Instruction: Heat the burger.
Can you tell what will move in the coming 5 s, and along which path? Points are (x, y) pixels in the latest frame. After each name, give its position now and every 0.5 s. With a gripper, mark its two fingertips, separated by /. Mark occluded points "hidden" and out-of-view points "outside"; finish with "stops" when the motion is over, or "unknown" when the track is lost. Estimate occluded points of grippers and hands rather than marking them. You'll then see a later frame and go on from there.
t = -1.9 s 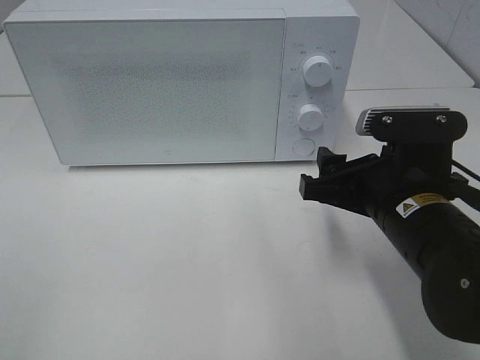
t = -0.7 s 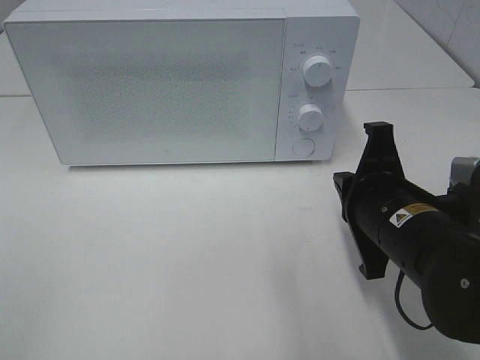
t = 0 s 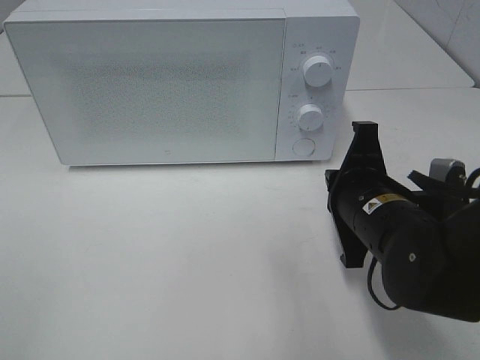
white microwave door: (154, 91) (154, 91) (154, 91) (154, 91) (154, 91) (154, 91) (154, 93) (130, 133) (107, 154) (87, 169) (81, 173)
right gripper: (327, 172)/(328, 178) (317, 148)/(317, 155) (305, 141)/(305, 148) (303, 140)/(303, 147) (302, 141)/(302, 148) (301, 143)/(301, 149) (300, 141)/(300, 147) (300, 141)/(300, 147) (300, 140)/(300, 146) (299, 139)/(299, 145) (304, 150)/(305, 156)

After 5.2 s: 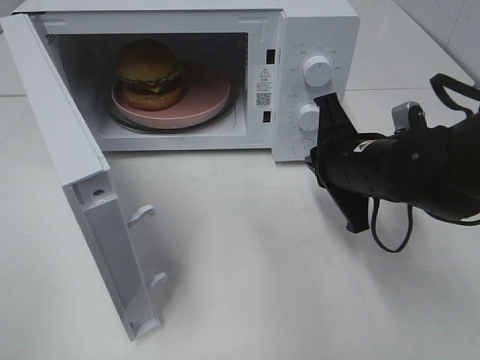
right gripper: (306, 157)/(308, 163) (295, 169)/(299, 175) (312, 200)/(317, 205) (334, 205)/(345, 211) (352, 208)/(362, 213) (356, 204)/(358, 211) (348, 190)/(342, 208) (322, 154)/(310, 186) (264, 131)/(259, 165) (231, 119)/(227, 152) (208, 114)/(205, 147)

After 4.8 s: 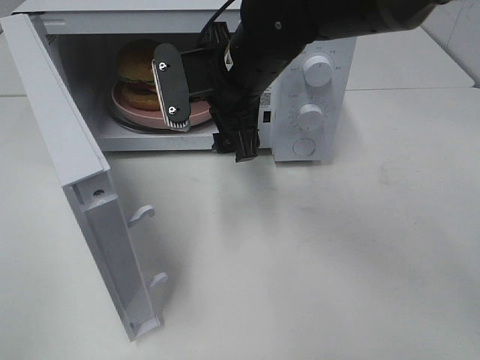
pink plate: (171, 94) (171, 94) (171, 94) (171, 94) (175, 94) (179, 93) (183, 92) (181, 97) (181, 103) (180, 110) (179, 115)
burger: (149, 75) (149, 75) (149, 75) (149, 75) (154, 74) (160, 72) (165, 71) (162, 76) (159, 84) (157, 89) (155, 90)
right gripper: (216, 115)/(213, 148) (201, 112)/(198, 145) (197, 112)/(194, 144) (193, 111)/(191, 143) (193, 113)/(191, 137) (192, 115)/(191, 132) (192, 118)/(192, 126) (192, 123)/(192, 132) (195, 131)/(194, 139) (200, 137)/(199, 146) (206, 143)/(204, 152)

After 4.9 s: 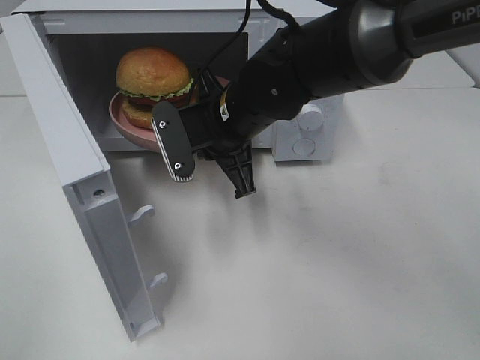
pink plate: (178, 114) (184, 122) (205, 132) (247, 157) (289, 172) (340, 183) (411, 185) (469, 169) (474, 168) hidden hidden
burger: (155, 89) (158, 98) (179, 107) (215, 128) (255, 139) (301, 147) (371, 144) (457, 124) hidden hidden hidden
right gripper: (204, 142)/(203, 151) (217, 149)/(215, 158) (244, 157)/(242, 167) (295, 187)/(294, 198) (339, 210)/(337, 223) (378, 238)/(387, 255) (442, 245)/(449, 264) outside outside outside outside

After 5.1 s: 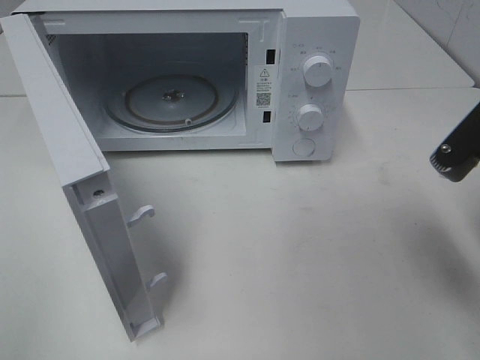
right gripper: outside outside (477, 261)/(473, 271) (465, 272)/(457, 283) (459, 273)/(445, 294) (459, 267)/(439, 297) (468, 265)/(452, 295) outside outside outside outside

